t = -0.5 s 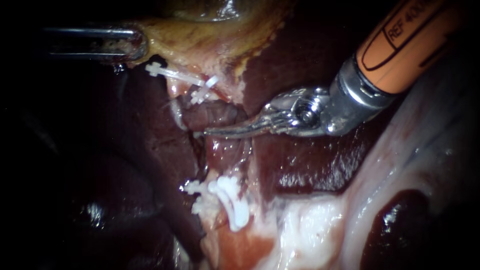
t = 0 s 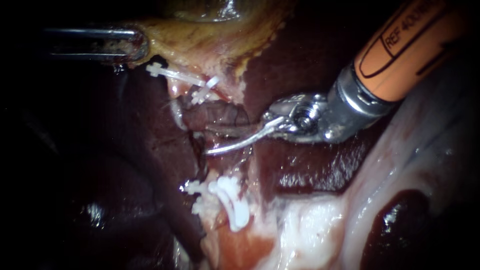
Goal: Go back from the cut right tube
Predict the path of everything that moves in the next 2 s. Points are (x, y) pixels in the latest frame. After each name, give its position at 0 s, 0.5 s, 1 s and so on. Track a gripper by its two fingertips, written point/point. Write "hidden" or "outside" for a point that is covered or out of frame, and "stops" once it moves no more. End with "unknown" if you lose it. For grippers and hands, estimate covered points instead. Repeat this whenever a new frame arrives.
yellow-green gallbladder with white clips: (210, 36) (210, 36) (217, 41) (224, 46) (229, 49)
left gripper (forceps): (145, 42)/(144, 49) (146, 43)/(145, 50) (166, 57)/(164, 64) (185, 72)/(183, 78) (197, 81)/(195, 86)
right gripper (curved scissors): (204, 127)/(207, 153) (233, 121)/(233, 162) (262, 121)/(262, 163) (292, 120)/(292, 165) (309, 120)/(309, 166)

